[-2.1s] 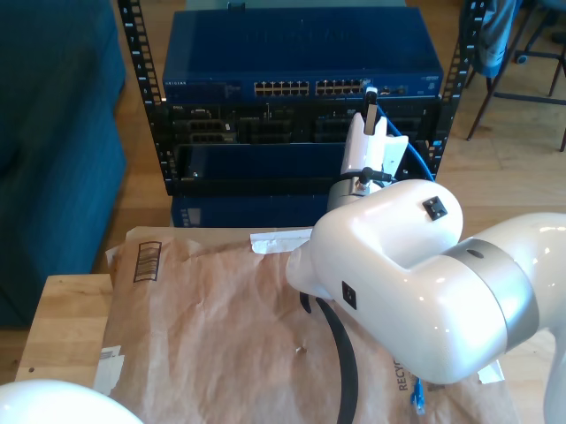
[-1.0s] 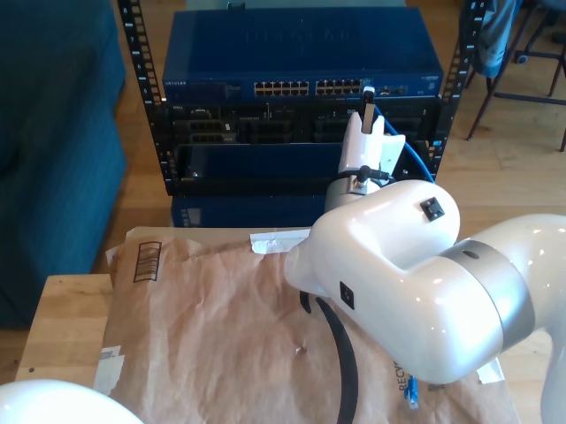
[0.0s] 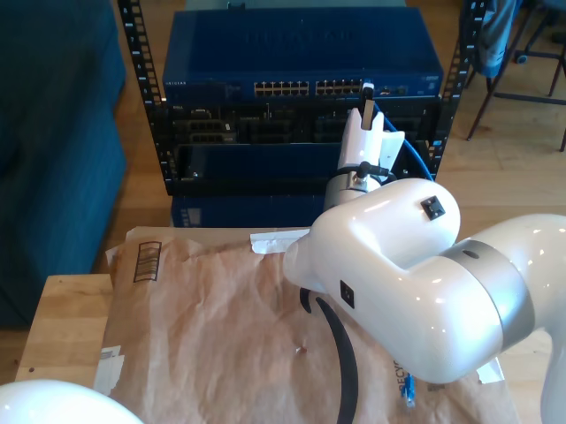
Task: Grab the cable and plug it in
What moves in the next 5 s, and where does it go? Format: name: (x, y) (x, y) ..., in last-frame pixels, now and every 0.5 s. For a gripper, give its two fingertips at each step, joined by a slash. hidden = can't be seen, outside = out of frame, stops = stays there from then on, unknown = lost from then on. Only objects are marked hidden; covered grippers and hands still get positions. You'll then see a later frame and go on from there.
blue ethernet cable: (433, 243) (433, 243) (429, 244) (420, 246) (421, 247) (421, 247) (409, 248) stops
robot's right gripper: (365, 93)/(364, 97) (364, 92)/(361, 104) (394, 98)/(387, 125) (527, 90)/(505, 142) outside outside outside outside outside stops

